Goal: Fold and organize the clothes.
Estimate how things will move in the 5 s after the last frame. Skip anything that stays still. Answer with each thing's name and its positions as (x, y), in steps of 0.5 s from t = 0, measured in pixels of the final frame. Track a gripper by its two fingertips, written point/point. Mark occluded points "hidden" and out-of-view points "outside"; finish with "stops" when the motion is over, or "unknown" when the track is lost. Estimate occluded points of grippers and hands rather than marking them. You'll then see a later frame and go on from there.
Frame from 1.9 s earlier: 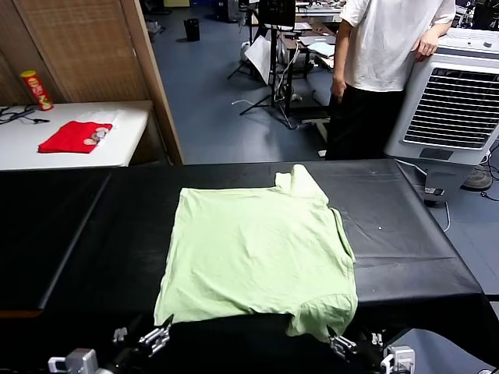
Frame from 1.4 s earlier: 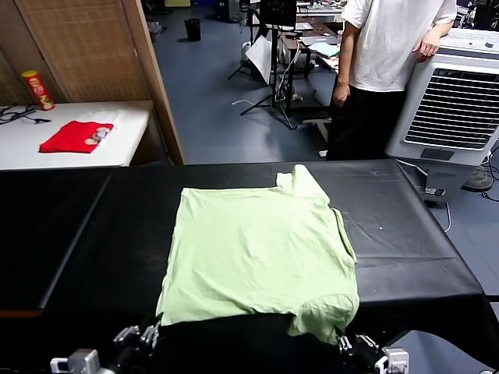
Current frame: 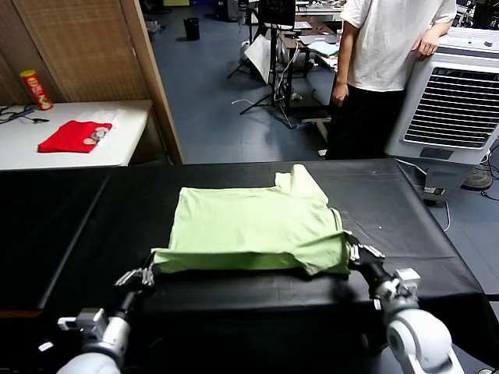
light green shirt: (254, 227) (254, 226) (256, 226) (257, 226) (255, 232) (254, 243) stops
robot's left gripper: (156, 251)/(158, 251) (162, 242)/(165, 242) (152, 257)/(180, 257) (164, 268)/(181, 267) (162, 273)/(164, 273) (154, 293)/(162, 294) (138, 267)/(171, 268) (159, 209)/(185, 208) (168, 205)/(192, 204) (176, 205)/(187, 205) (177, 201)/(179, 201)
robot's right gripper: (336, 224)/(334, 224) (341, 228)/(323, 231) (352, 255)/(327, 260) (338, 262)/(335, 262) (348, 274)/(345, 274) (359, 281)/(336, 286) (367, 218)/(337, 223) (344, 186)/(319, 188) (323, 189)/(301, 190) (308, 193)/(306, 193) (313, 185)/(311, 185)

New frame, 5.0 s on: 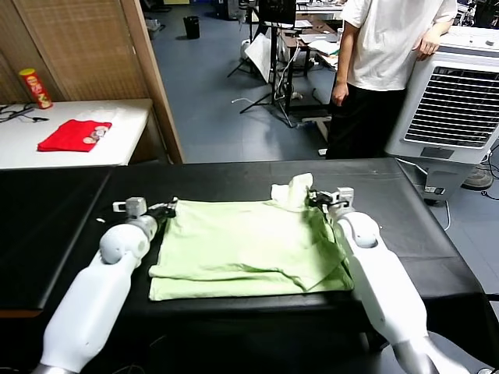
light green shirt: (253, 245) (252, 247) (252, 259) (253, 267) (254, 267) (254, 267) (254, 267) (248, 261) (246, 258) stops
robot's left gripper: (177, 201)/(179, 201) (168, 208)/(170, 208) (158, 234)/(161, 235) (156, 256)/(158, 257) (148, 262)/(167, 267) (150, 248)/(177, 249) (157, 253)/(174, 252) (158, 240)/(161, 240) (143, 235)/(166, 236) (141, 255)/(169, 254) (154, 262)/(167, 261)
robot's right gripper: (313, 185)/(311, 185) (331, 196)/(329, 196) (327, 240)/(324, 240) (330, 249)/(328, 249) (348, 234)/(323, 242) (339, 216)/(313, 221) (328, 224)/(316, 226) (326, 223)/(324, 223) (342, 220)/(314, 223) (333, 220)/(306, 224) (331, 217)/(303, 222)

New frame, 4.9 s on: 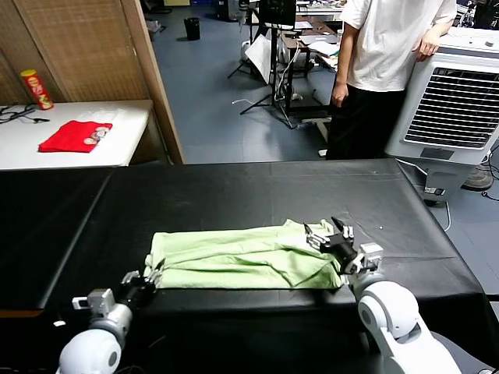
light green shirt: (246, 258) (227, 258) (222, 257) (221, 257) (219, 256) (220, 257) (221, 257) (221, 257) (221, 257) (219, 257) (160, 250)
robot's left gripper: (150, 262)/(168, 261) (150, 260)/(153, 260) (93, 241)/(97, 242) (195, 242)/(198, 242) (240, 244)/(244, 243) (243, 244)/(254, 243) (198, 235)/(226, 231) (169, 243)/(197, 240) (172, 257)/(192, 245) (181, 254)/(184, 252) (128, 242)/(131, 242)
robot's right gripper: (332, 218)/(304, 222) (334, 216)/(305, 220) (341, 217)/(312, 220) (354, 218)/(324, 219) (354, 219)/(324, 221) (343, 219)/(314, 223) (287, 223)/(261, 234) (278, 226)/(253, 240) (283, 219)/(255, 228) (288, 218)/(260, 228) (307, 220)/(278, 228)

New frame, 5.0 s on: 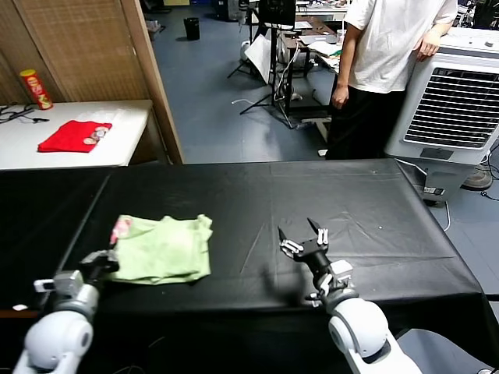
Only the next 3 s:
light green shirt: (160, 250) (166, 244) (172, 237) (207, 252) (207, 252) (212, 248) (219, 243)
robot's left gripper: (128, 242)/(131, 242) (74, 211)/(77, 212) (182, 220)/(185, 220) (235, 229)/(254, 230) (202, 231)/(233, 233) (182, 239)/(214, 239) (173, 243)/(204, 243)
robot's right gripper: (307, 220)/(278, 228) (310, 222)/(281, 229) (312, 228)/(283, 235) (294, 239)/(267, 248) (273, 239)/(250, 237) (259, 230)/(256, 230) (283, 208)/(266, 216)

